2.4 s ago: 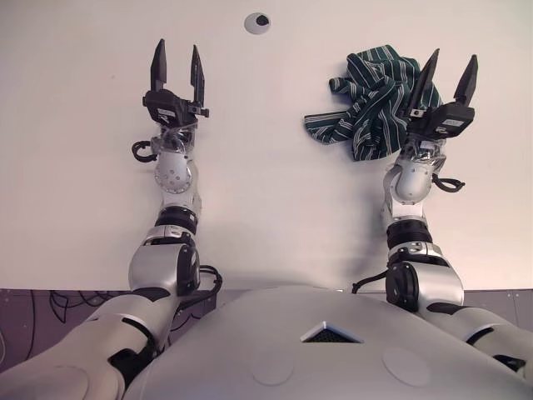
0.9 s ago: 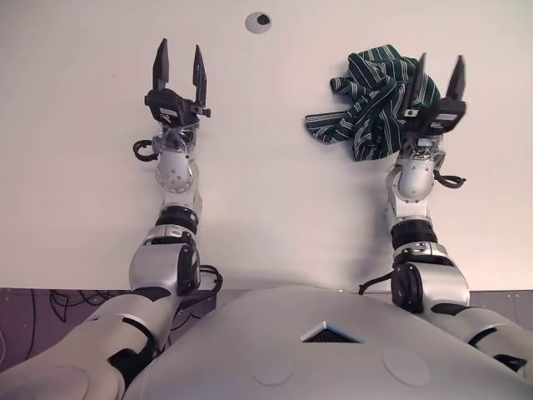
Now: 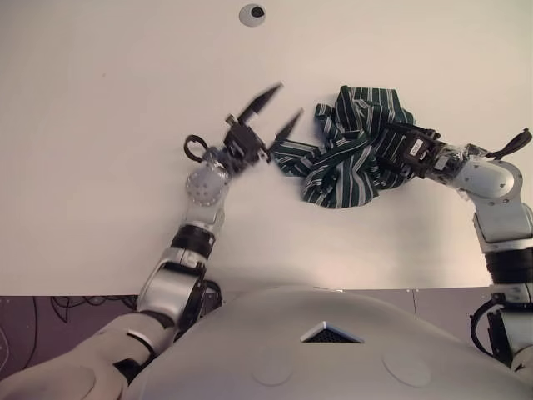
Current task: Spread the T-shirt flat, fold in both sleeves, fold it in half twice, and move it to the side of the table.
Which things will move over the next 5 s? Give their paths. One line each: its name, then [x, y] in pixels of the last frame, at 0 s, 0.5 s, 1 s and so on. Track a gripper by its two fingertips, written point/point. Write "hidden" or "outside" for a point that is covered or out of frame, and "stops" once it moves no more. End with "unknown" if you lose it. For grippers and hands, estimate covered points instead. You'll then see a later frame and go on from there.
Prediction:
green striped T-shirt: [354, 146] [350, 147] [350, 162] [352, 176] [353, 184] [353, 184] [353, 184] [328, 180] [320, 180] stops
left gripper: [281, 83]/[302, 109] [276, 115]/[291, 141] [257, 112]/[270, 134] [270, 136]/[280, 160] [280, 172]/[285, 193] [284, 169]/[287, 181] [286, 172]/[287, 177] [246, 150]/[250, 158] [235, 153]/[241, 163] [243, 163]/[250, 174] [251, 167]/[258, 178]
right gripper: [369, 150]/[380, 126] [375, 145]/[390, 119] [375, 185]/[380, 158] [376, 177]/[386, 146] [379, 172]/[391, 138] [382, 172]/[393, 138] [383, 170]/[395, 136] [365, 183]/[375, 151] [361, 154]/[374, 122] [353, 136]/[361, 105] [341, 137]/[341, 122]

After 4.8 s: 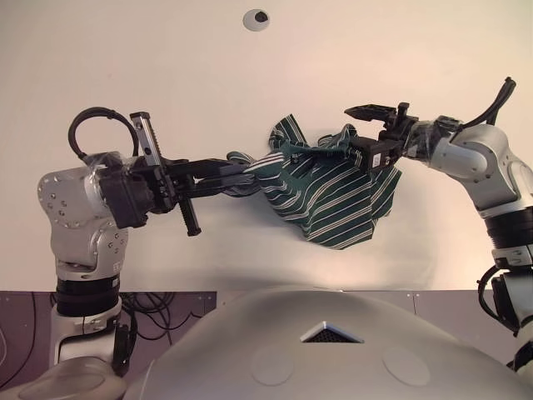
green striped T-shirt: [322, 182] [313, 160] [297, 125] [302, 85] [307, 45] [303, 63] [287, 169] [286, 175] stops
left gripper: [248, 166]/[256, 177] [239, 119]/[246, 129] [219, 39]/[225, 46] outside outside outside [228, 258]/[228, 263] [218, 286]/[214, 305] [230, 258]/[228, 278] [242, 230]/[241, 251] [249, 214]/[250, 235]
right gripper: [341, 142]/[344, 112] [352, 102]/[352, 90] [371, 44]/[370, 38] outside outside outside [371, 251]/[370, 244] [376, 266]/[379, 250] [361, 250]/[370, 229] [346, 234]/[360, 209] [337, 227]/[353, 200]

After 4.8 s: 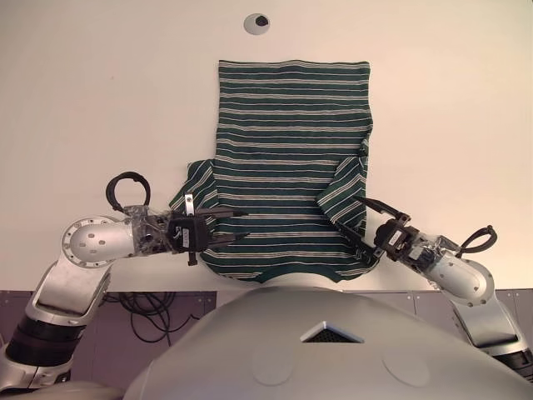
green striped T-shirt: [286, 175] [286, 175] [286, 175] [286, 175] [286, 175] [287, 175] [293, 177] [317, 184] [330, 185] stops
left gripper: [249, 213]/[249, 234] [250, 215]/[250, 236] [249, 218]/[251, 237] [252, 218]/[253, 237] [254, 217]/[255, 237] [254, 217]/[255, 237] [254, 217]/[255, 237] [253, 217]/[254, 236] [252, 216]/[253, 236] [253, 215]/[254, 234] [238, 213]/[242, 230]
right gripper: [337, 224]/[355, 197] [337, 230]/[351, 205] [330, 216]/[341, 199] [322, 216]/[332, 198] [319, 214]/[326, 203] [333, 201]/[338, 195] [360, 189]/[366, 184] [414, 202]/[419, 198] [451, 200]/[455, 195] [492, 206]/[496, 195] [475, 188]/[486, 176]

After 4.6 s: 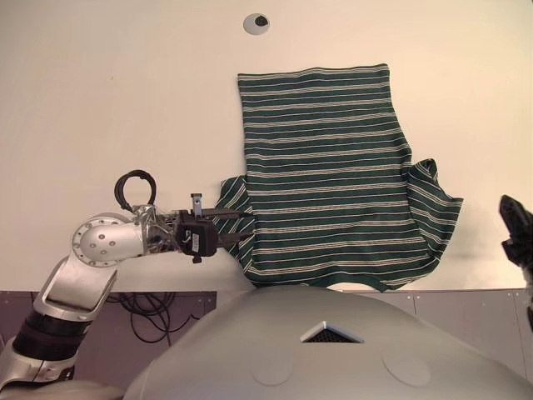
green striped T-shirt: [332, 185] [332, 185] [332, 185] [328, 185] [321, 186] [319, 186] [324, 185] [324, 185] [322, 183] stops
left gripper: [253, 214]/[254, 234] [234, 213]/[239, 230] [215, 212]/[223, 225] [203, 214]/[211, 223] [193, 215]/[198, 221] [213, 212]/[215, 216] [263, 204]/[266, 209] [278, 210]/[280, 217] [266, 227]/[266, 239] [254, 245]/[252, 262] [248, 255]/[244, 274]
right gripper: [501, 208]/[504, 195] [468, 183]/[481, 171] [436, 159]/[458, 148] [426, 148]/[450, 137] [426, 144]/[452, 133] [427, 142]/[453, 131] [437, 170]/[458, 163] [443, 211]/[455, 211] [422, 213]/[432, 212] [401, 216]/[408, 213] [378, 218]/[385, 212]

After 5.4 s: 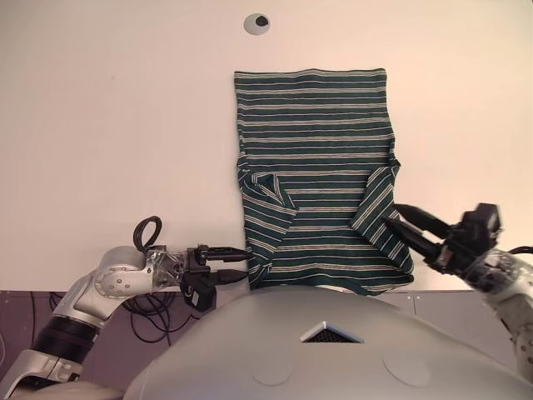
green striped T-shirt: [318, 182] [318, 182] [318, 182] [318, 182] [318, 182] [318, 182] [319, 173] [321, 152] [324, 132] [320, 118] [319, 114]
left gripper: [253, 254]/[249, 273] [261, 263]/[256, 281] [261, 265]/[260, 272] [262, 266]/[260, 271] [264, 264]/[262, 269] [264, 264]/[262, 269] [260, 236]/[259, 241] [251, 165]/[251, 170] [241, 95]/[243, 99] [240, 71]/[243, 76] [233, 14]/[248, 18]
right gripper: [381, 218]/[394, 204] [426, 236]/[436, 220] [411, 260]/[413, 248] [401, 262]/[402, 254] [407, 257]/[413, 240] [400, 256]/[402, 246] [398, 231]/[398, 225] [404, 172]/[405, 165] [410, 112]/[412, 105] [394, 83]/[400, 76] [398, 45]/[422, 34]

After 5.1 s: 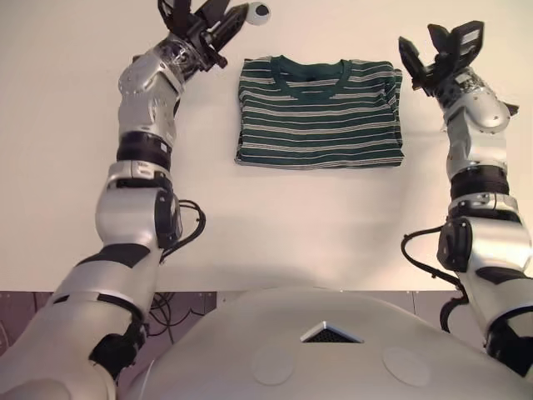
green striped T-shirt: [319, 114] [318, 112] [311, 123] [304, 133] [300, 137] [298, 137] [298, 144] [295, 177] [286, 190] [273, 178] [277, 162]
left gripper: [231, 0]/[249, 4] [285, 119]/[277, 138] [269, 157]/[264, 179] [254, 194]/[252, 220] [262, 200]/[261, 226] [268, 186]/[265, 208] [265, 204]/[264, 209] [255, 220]/[255, 226] [240, 192]/[241, 200] [216, 148]/[222, 159] [157, 77]/[175, 77]
right gripper: [401, 37]/[429, 24] [367, 138]/[376, 108] [378, 172]/[388, 143] [390, 205]/[400, 177] [371, 206]/[374, 181] [353, 195]/[349, 174] [349, 203]/[347, 196] [359, 221]/[359, 212] [360, 185]/[364, 172] [342, 134]/[354, 116] [286, 147]/[302, 122]

